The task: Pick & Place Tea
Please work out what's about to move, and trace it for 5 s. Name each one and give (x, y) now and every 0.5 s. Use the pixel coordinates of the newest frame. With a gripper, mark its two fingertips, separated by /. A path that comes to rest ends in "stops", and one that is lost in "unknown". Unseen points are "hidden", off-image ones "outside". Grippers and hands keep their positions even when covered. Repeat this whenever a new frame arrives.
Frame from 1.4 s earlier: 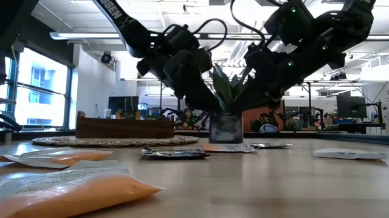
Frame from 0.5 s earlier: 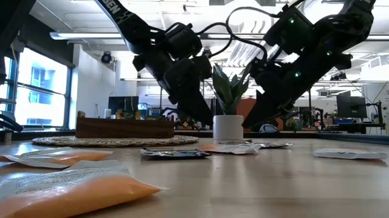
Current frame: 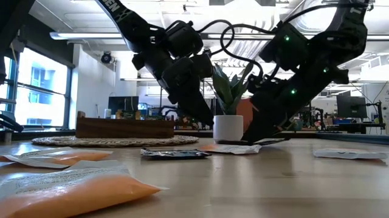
black foil tea packet: (233, 143) (227, 143) (220, 144) (218, 144) (218, 144) (219, 143) (213, 139) (179, 117) (160, 116) (156, 116) (154, 117)
robot's left gripper: (212, 124)/(211, 119) (210, 126)/(210, 121) (205, 110)/(204, 103) (211, 133)/(213, 131) (214, 150)/(218, 150) (212, 154)/(213, 154) (209, 141)/(209, 141) (179, 104)/(179, 104) (153, 106)/(153, 106) stops
robot's right gripper: (244, 149)/(248, 148) (244, 146)/(244, 146) (233, 132)/(233, 132) (241, 142)/(243, 142) (240, 142)/(242, 142) (239, 140)/(242, 140) (240, 136)/(242, 135) (239, 130)/(242, 130) stops

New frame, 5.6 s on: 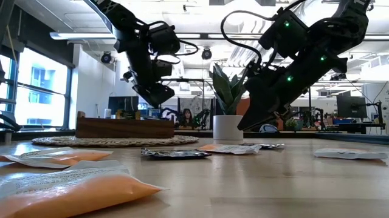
black foil tea packet: (175, 154) (175, 154) (175, 154) (174, 153) (166, 151) (159, 149) (153, 146) (152, 142) (151, 135) (150, 124) (149, 113)
robot's left gripper: (152, 103)/(156, 107) (146, 75)/(149, 77) (137, 74)/(138, 70) (126, 88)/(124, 80) (110, 117)/(108, 109) (126, 136)/(127, 128) (136, 144)/(140, 137) (150, 143)/(151, 139) (154, 125)/(154, 125) (154, 84)/(154, 84) (145, 102)/(145, 102)
robot's right gripper: (239, 129)/(241, 130) (227, 115)/(229, 116) (201, 77)/(203, 79) (154, 107)/(155, 108) (190, 145)/(190, 145) (171, 158)/(171, 158) (173, 157)/(173, 157) (174, 156)/(174, 156) (173, 126)/(173, 125) (210, 59)/(210, 59) (227, 72)/(226, 72)

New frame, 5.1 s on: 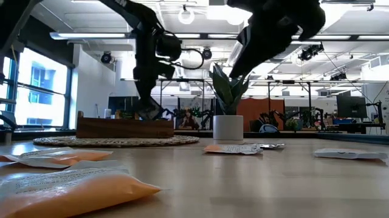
black foil tea packet: (148, 111) (148, 111) (148, 114) (148, 119) (149, 123) stops
black foil tea packet: (261, 146) (261, 146) (261, 146) (261, 146) (261, 146) (261, 146) (261, 146) (260, 146) (256, 146) (250, 145) (249, 145)
robot's left gripper: (145, 106)/(145, 106) (145, 106)/(145, 106) (154, 105)/(153, 106) (151, 105)/(152, 106) (149, 68)/(149, 67) (136, 75)/(136, 72) (140, 76)/(140, 74) stops
robot's right gripper: (231, 78)/(230, 78) (233, 85)/(233, 85) (233, 85)/(233, 85) (233, 84)/(233, 84) (222, 80)/(222, 80) (202, 69)/(203, 70) (238, 104)/(243, 106) (275, 139)/(285, 142) (268, 149)/(279, 152) (249, 141)/(258, 145) (252, 127)/(260, 131)

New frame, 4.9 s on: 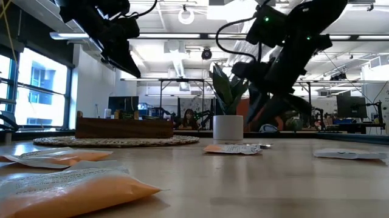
black foil tea packet: (249, 145) (249, 145) (246, 144) (236, 142) (231, 140) (227, 139) (227, 138) (225, 136) (226, 143) stops
robot's left gripper: (140, 76)/(140, 74) (140, 76)/(140, 74) (140, 76)/(140, 74) (140, 76)/(140, 74) (139, 81)/(138, 78) (171, 101)/(167, 98) (206, 121)/(203, 114) (222, 129)/(221, 119) (220, 135)/(218, 127) (219, 139)/(218, 135) (218, 147)/(216, 140)
robot's right gripper: (247, 124)/(255, 128) (258, 147)/(267, 150) (257, 147)/(260, 148) (251, 140)/(252, 140) (242, 132)/(242, 132) (238, 129)/(238, 129) (236, 127)/(236, 127) (231, 124)/(231, 124) (230, 122)/(230, 122) (232, 121)/(232, 121) (233, 157)/(233, 157)

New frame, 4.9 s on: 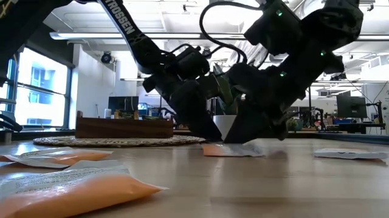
black foil tea packet: (224, 144) (221, 144) (218, 142) (215, 136) (207, 111) (173, 86) (156, 105) (150, 119) hidden hidden hidden
robot's left gripper: (219, 146)/(218, 140) (210, 151)/(210, 140) (212, 148)/(213, 138) (219, 139)/(219, 138) (205, 101)/(205, 101) (168, 87)/(168, 87) (152, 109)/(152, 109) (153, 119)/(155, 119) (146, 108)/(151, 107) (142, 91)/(146, 90) (143, 91)/(147, 89)
robot's right gripper: (232, 156)/(232, 156) (237, 159)/(237, 159) (233, 153)/(233, 153) (227, 137)/(227, 137) (219, 61)/(219, 61) (229, 43)/(229, 43) (230, 45)/(230, 45) (230, 46)/(230, 46) (228, 45)/(228, 45) (220, 26)/(220, 26) (215, 26)/(216, 36)

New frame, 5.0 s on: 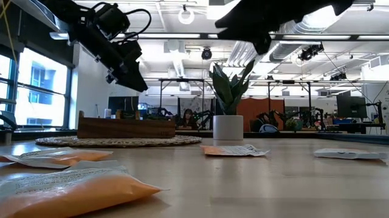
black foil tea packet: hidden hidden hidden hidden (267, 146) (257, 145) (241, 145) (224, 144) (219, 144) (220, 144) (222, 144)
robot's left gripper: (143, 91)/(147, 89) (143, 91)/(147, 89) (144, 90)/(148, 88) (145, 90)/(148, 88) (145, 90)/(148, 88) (147, 89)/(150, 86) (171, 107)/(172, 101) (197, 122)/(199, 120) (203, 145)/(206, 143) (205, 147)/(208, 145) (211, 146)/(215, 143)
robot's right gripper: (215, 26)/(216, 36) (315, 60)/(314, 74) outside outside (368, 157)/(356, 153) (219, 99)/(218, 98) (231, 122)/(239, 127) (240, 142)/(250, 147) (237, 142)/(246, 148) (237, 143)/(246, 148) (234, 141)/(243, 148)

